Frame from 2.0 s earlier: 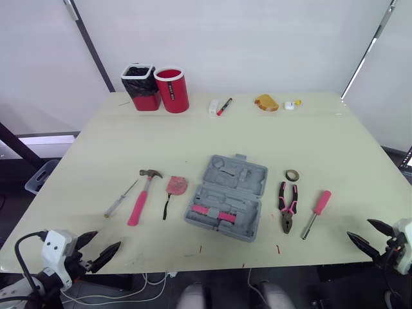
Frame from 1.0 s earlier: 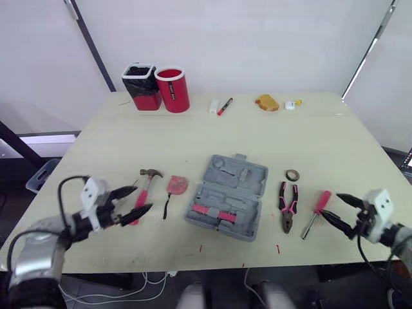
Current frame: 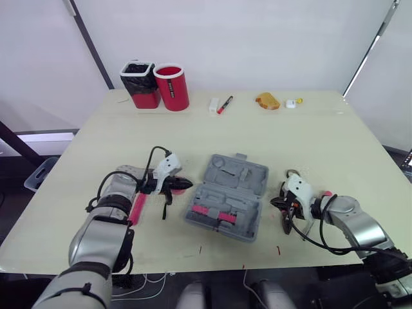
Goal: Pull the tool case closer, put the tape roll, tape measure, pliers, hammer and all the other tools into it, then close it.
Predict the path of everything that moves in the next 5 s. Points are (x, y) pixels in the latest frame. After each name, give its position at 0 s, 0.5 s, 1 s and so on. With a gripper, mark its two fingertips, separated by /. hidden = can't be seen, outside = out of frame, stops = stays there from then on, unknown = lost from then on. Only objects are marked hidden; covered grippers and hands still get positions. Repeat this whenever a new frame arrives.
grey tool case: (227, 197) (227, 197) (228, 198) (230, 201) (232, 209) (234, 220) (237, 231) (238, 235) (239, 237) (240, 238) (242, 239)
left gripper: (191, 183)/(193, 185) (196, 183)/(197, 185) (197, 185)/(197, 188) (198, 189)/(198, 192) (200, 198)/(200, 201) (203, 210)/(202, 213) (205, 222)/(204, 225) (206, 226)/(205, 229) (206, 228)/(205, 231) (207, 229)/(206, 232) (209, 230)/(208, 232)
right gripper: (270, 203)/(270, 200) (267, 202)/(267, 199) (263, 201)/(263, 199) (261, 202)/(262, 200) (263, 208)/(263, 206) (265, 218)/(266, 216) (268, 227)/(269, 225) (269, 230)/(270, 229) (270, 231)/(270, 229) (271, 232)/(271, 230) (273, 233)/(274, 231)

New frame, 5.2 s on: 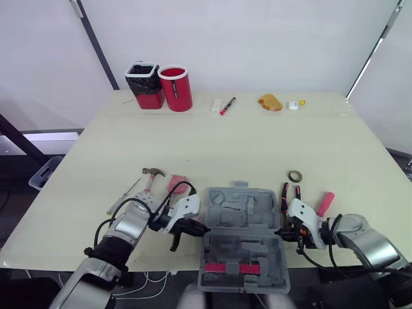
left gripper: (210, 230)/(209, 232) (210, 230)/(208, 233) (209, 230)/(207, 233) (207, 231)/(205, 233) (198, 232)/(198, 234) (156, 215)/(156, 217) (93, 232)/(115, 240) (94, 225)/(117, 236) (145, 196)/(162, 217) (181, 189)/(194, 215) (190, 186)/(205, 214)
right gripper: (274, 234)/(275, 232) (273, 234)/(274, 232) (272, 234)/(273, 232) (275, 233)/(275, 231) (290, 230)/(290, 229) (319, 216)/(320, 214) (360, 234)/(384, 223) (362, 231)/(385, 220) (335, 204)/(348, 185) (309, 191)/(311, 168) (302, 190)/(299, 166)

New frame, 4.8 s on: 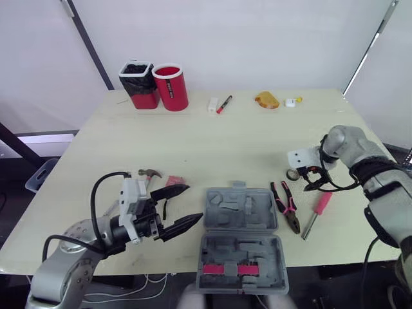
left gripper: (190, 186)/(203, 214) (191, 187)/(206, 214) (191, 188)/(207, 214) (192, 189)/(208, 216) (187, 192)/(202, 220) (174, 202)/(187, 230) (166, 202)/(182, 228) (158, 203)/(176, 225) stops
right gripper: (303, 190)/(301, 167) (300, 190)/(296, 165) (295, 187)/(290, 166) (294, 181)/(289, 167) (284, 180)/(279, 166) (252, 178)/(246, 165) (234, 191)/(227, 178) (215, 204)/(209, 191) (214, 205)/(208, 192) (218, 208)/(202, 176) (211, 203)/(202, 179)

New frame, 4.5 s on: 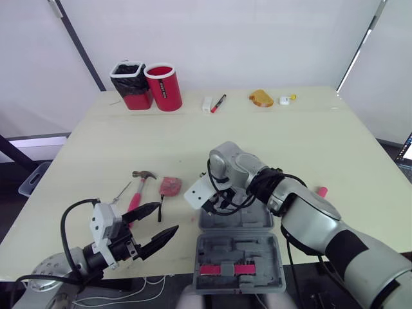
left gripper: (161, 203)/(179, 225) (161, 204)/(178, 226) (160, 205)/(177, 227) (160, 205)/(176, 228) (160, 204)/(175, 227) (159, 203)/(174, 225) (148, 203)/(166, 222) (132, 206)/(152, 221) (115, 208)/(139, 219) (121, 206)/(142, 214) (143, 200)/(155, 205)
right gripper: (218, 208)/(202, 176) (211, 203)/(202, 179) (205, 198)/(203, 182) (200, 195)/(204, 185) (204, 199)/(207, 190) (210, 188)/(213, 178) (238, 190)/(245, 177) (281, 206)/(290, 190) (323, 223)/(336, 204) (330, 226)/(342, 203) (313, 220)/(320, 193)

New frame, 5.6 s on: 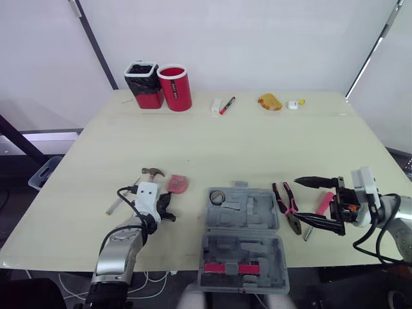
pink tape measure: (176, 185) (175, 201) (173, 223) (171, 234) (171, 234) (176, 232) (201, 219) (226, 206) (251, 199) (277, 210) (303, 221)
left gripper: (170, 192)/(172, 194) (173, 214)/(175, 216) (169, 237)/(173, 241) (161, 245)/(170, 254) (152, 226)/(168, 251) (171, 218)/(182, 242) (197, 206)/(205, 231) (224, 193)/(229, 220) (245, 184)/(247, 212) (243, 188)/(243, 220) (241, 192)/(238, 227)
right gripper: (292, 213)/(294, 180) (291, 219)/(291, 185) (290, 226)/(287, 190) (288, 230)/(284, 194) (286, 230)/(282, 194) (282, 226)/(280, 193) (273, 219)/(274, 194) (263, 211)/(268, 195) (260, 206)/(267, 198) (282, 215)/(288, 209) (305, 223)/(308, 220)

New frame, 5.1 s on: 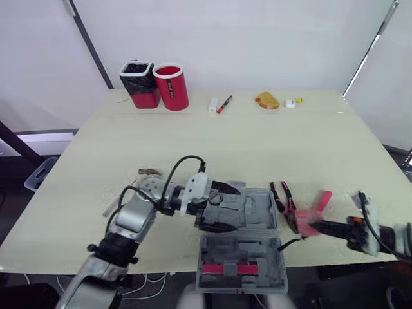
pink tape measure: (308, 223) (324, 233) (329, 237) (329, 237) (329, 238) (330, 238) (326, 232) (298, 213) (270, 202) (265, 200) (260, 198)
left gripper: (241, 193)/(238, 229) (235, 201)/(230, 240) (233, 208)/(228, 250) (227, 205)/(221, 248) (224, 205)/(219, 250) (224, 206)/(218, 251) (220, 205)/(215, 249) (197, 196)/(195, 235) (178, 190)/(179, 226) (175, 190)/(177, 225) (174, 190)/(177, 225)
right gripper: (309, 225)/(312, 222) (326, 234)/(330, 232) (334, 238)/(339, 236) (328, 247)/(331, 222) (326, 254)/(327, 225) (326, 252)/(328, 227) (322, 245)/(326, 221) (297, 226)/(298, 202) (273, 213)/(273, 191) (267, 211)/(268, 189) (263, 209)/(264, 187)

